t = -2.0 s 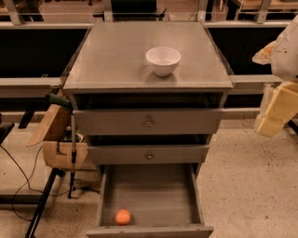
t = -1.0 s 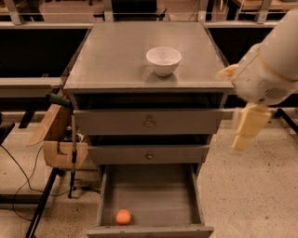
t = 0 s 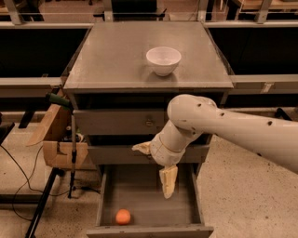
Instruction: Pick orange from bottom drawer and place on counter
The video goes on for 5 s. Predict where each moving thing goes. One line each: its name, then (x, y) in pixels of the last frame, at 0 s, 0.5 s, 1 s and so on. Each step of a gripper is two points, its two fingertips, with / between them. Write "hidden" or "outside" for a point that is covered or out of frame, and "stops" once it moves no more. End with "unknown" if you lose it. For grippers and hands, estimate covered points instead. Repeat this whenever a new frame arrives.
robot gripper with yellow fingers: (133, 148)/(167, 197) (132, 151)/(168, 197) (132, 159)/(170, 197) (131, 169)/(171, 198) (132, 175)/(173, 199) (130, 178)/(171, 199) (121, 186)/(161, 196) (121, 187)/(161, 197) (121, 189)/(162, 197) (119, 197)/(156, 204) (117, 205)/(151, 210)

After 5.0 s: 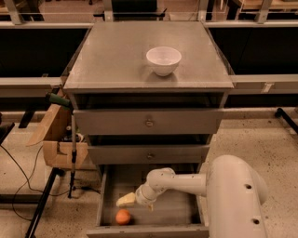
orange: (123, 217) (123, 217) (123, 217) (123, 217) (123, 217) (123, 217) (123, 217) (123, 217) (124, 218) (127, 217) (131, 211)
robot gripper with yellow fingers: (117, 205)/(151, 210) (112, 208)/(146, 214) (109, 213)/(143, 218) (106, 217)/(141, 223) (106, 218)/(138, 224) (106, 217)/(136, 223) (105, 212)/(140, 220) (107, 211)/(139, 220) (113, 214)/(136, 221) (118, 214)/(136, 219) (122, 208)/(141, 213)

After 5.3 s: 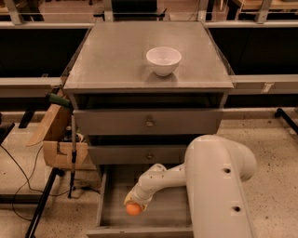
orange: (134, 208) (140, 197) (141, 180) (141, 160) (142, 141) (152, 136) (155, 134) (141, 124) (126, 115) (114, 101) (109, 83)
robot gripper with yellow fingers: (125, 204)/(144, 210) (129, 193)/(151, 198) (129, 178)/(153, 181) (127, 158)/(154, 160) (127, 139)/(158, 142) (136, 133)/(168, 138) (139, 132)/(172, 137) (126, 121)/(158, 128) (112, 111)/(143, 120) (101, 96)/(130, 107) (96, 75)/(124, 89)

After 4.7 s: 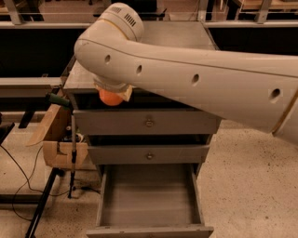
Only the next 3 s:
orange: (111, 94) (108, 77) (105, 68) (104, 65) (106, 66) (108, 68) (109, 69)
robot gripper with yellow fingers: (98, 89)/(127, 100) (95, 69)/(123, 84) (93, 58)/(119, 75) (93, 55)/(117, 72) (96, 58)/(118, 74) (98, 61)/(119, 76) (98, 59)/(122, 76)

